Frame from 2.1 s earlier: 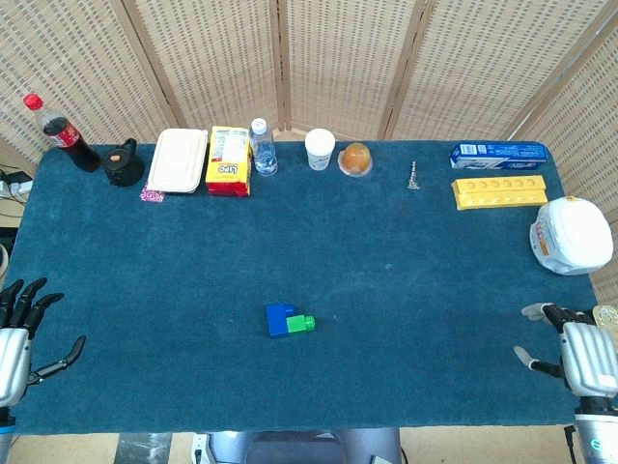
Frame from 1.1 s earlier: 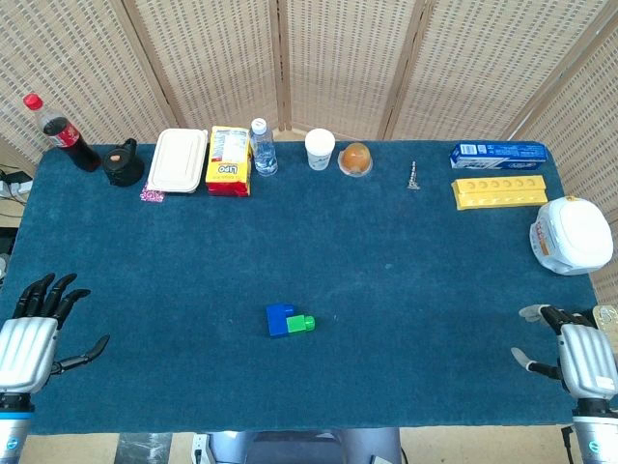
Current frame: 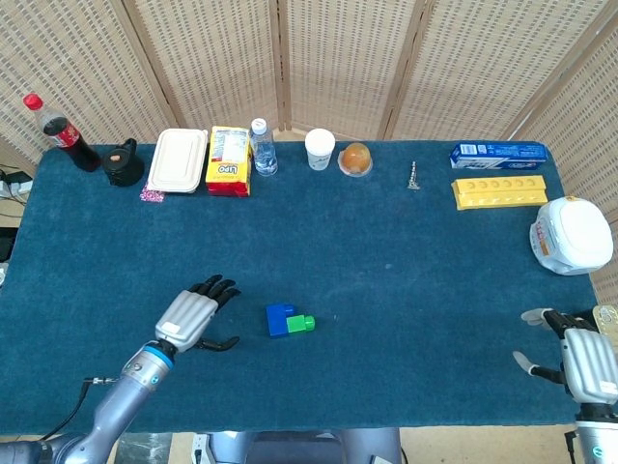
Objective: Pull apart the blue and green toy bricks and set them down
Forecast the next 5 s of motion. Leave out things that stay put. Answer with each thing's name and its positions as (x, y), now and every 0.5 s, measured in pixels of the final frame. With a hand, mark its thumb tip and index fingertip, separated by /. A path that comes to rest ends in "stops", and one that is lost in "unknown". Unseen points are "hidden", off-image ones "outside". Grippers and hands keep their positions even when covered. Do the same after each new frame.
blue toy brick: (280, 320) (280, 320) (281, 318) (286, 309) (300, 302) (323, 302) (345, 302) (358, 300) (367, 300) (370, 296) (372, 294)
green toy brick: (300, 324) (300, 324) (300, 323) (306, 316) (320, 313) (342, 318) (363, 318) (377, 316) (386, 314) (389, 308) (391, 306)
left robot hand: (239, 338)/(240, 292) (270, 344)/(274, 300) (284, 335)/(286, 299) (289, 327)/(292, 290) (298, 321)/(309, 284) (317, 321)/(335, 285) (340, 321)/(357, 285) (354, 319)/(369, 283) (365, 318)/(377, 281) (368, 314)/(378, 277) (371, 312)/(380, 275)
right robot hand: (514, 352)/(521, 316) (523, 354)/(532, 318) (531, 356)/(542, 320) (526, 354)/(536, 319) (481, 348)/(487, 312) (431, 339)/(434, 303) (412, 332)/(413, 297) (405, 327)/(406, 293) (398, 324)/(401, 290) stops

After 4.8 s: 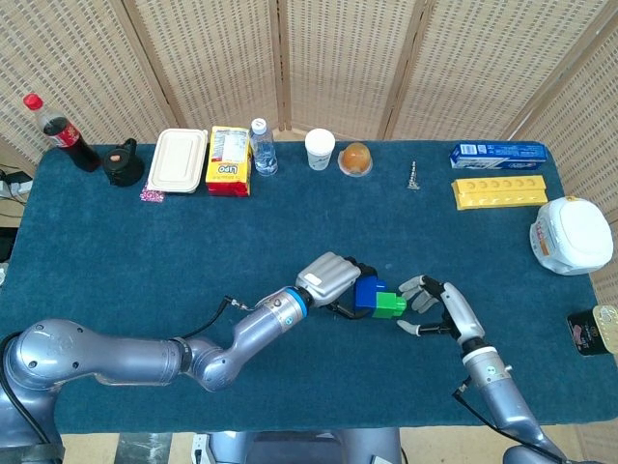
blue toy brick: (370, 294) (375, 295) (377, 296) (378, 295) (372, 295) (352, 290) (322, 288) (315, 293) (317, 304) (318, 320) (318, 323)
green toy brick: (389, 305) (394, 306) (396, 307) (397, 307) (400, 306) (409, 313) (401, 325) (386, 324) (385, 329) stops
left robot hand: (369, 311)/(378, 275) (375, 313)/(383, 275) (377, 314)/(385, 277) (378, 313)/(386, 277) (372, 311)/(380, 275) (351, 306)/(360, 271) (322, 304)/(330, 269) (316, 308)/(323, 273) (318, 319)/(323, 284) (322, 315)/(321, 284) (281, 298)/(283, 259)
right robot hand: (397, 321)/(399, 288) (394, 319)/(397, 287) (391, 317)/(395, 291) (387, 316)/(395, 293) (390, 315)/(400, 292) (400, 322)/(410, 299) (396, 334)/(402, 310) (400, 332)/(399, 303) (416, 324)/(416, 293) (421, 322)/(421, 290) (427, 320)/(428, 288)

